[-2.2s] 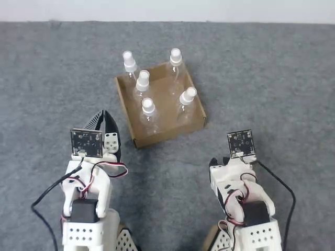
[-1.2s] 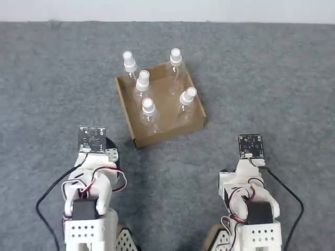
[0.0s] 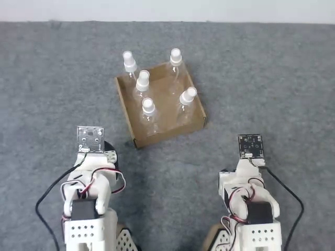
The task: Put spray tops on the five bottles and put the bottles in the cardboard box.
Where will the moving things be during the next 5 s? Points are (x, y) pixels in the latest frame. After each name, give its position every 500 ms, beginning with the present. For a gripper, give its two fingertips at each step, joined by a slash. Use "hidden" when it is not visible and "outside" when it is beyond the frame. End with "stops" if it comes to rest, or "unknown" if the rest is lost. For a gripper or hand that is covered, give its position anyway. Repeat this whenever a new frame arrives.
left gripper: (95, 141)/(98, 141) (97, 152)/(100, 152) (97, 152)/(100, 152) (98, 157)/(101, 157) stops

